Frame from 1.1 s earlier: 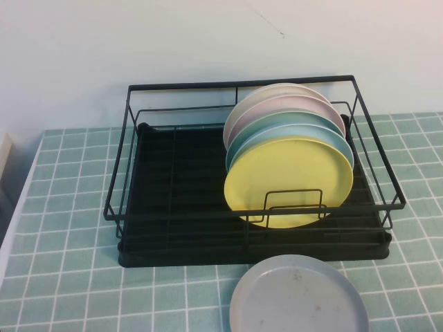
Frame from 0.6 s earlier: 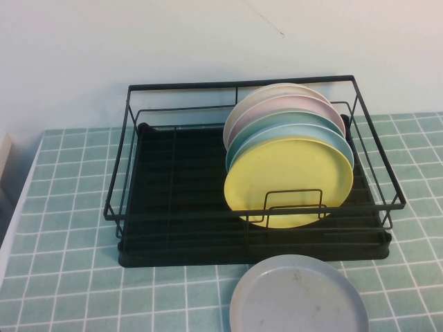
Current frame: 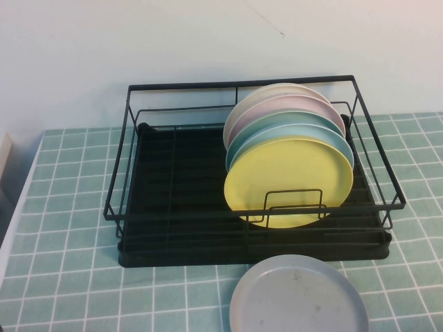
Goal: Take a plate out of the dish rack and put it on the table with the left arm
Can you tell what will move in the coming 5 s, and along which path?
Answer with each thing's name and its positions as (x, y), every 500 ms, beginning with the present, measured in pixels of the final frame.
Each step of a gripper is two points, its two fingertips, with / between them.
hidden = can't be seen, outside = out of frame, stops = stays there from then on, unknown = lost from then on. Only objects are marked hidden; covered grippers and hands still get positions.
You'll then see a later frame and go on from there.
yellow plate: (289, 182) (289, 182) (289, 182) (289, 182) (289, 182) (289, 182) (289, 182) (289, 182) (298, 166) (310, 156) (282, 247)
robot's left gripper: (3, 323)/(3, 323) outside outside outside (22, 86)/(22, 86) (169, 61)/(169, 62) (247, 139)/(262, 155) (253, 143)/(268, 158) (254, 148)/(265, 157) (280, 93)/(281, 94) (239, 191)/(239, 191)

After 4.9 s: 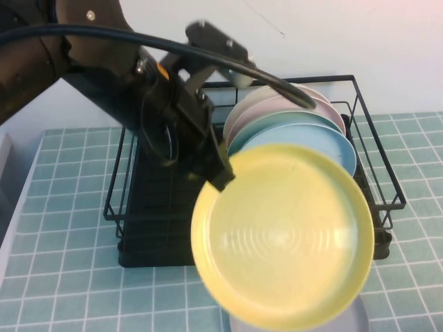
yellow plate: (282, 237) (282, 291) (298, 303) (300, 315) stops
robot's left gripper: (238, 166)/(239, 166) (243, 248)/(243, 248) (250, 253)/(252, 253) (234, 222)/(258, 232) (209, 133)/(209, 133) (151, 306)/(151, 306) outside outside (2, 301)/(2, 301) (22, 331)/(22, 331) (22, 331)/(23, 331)

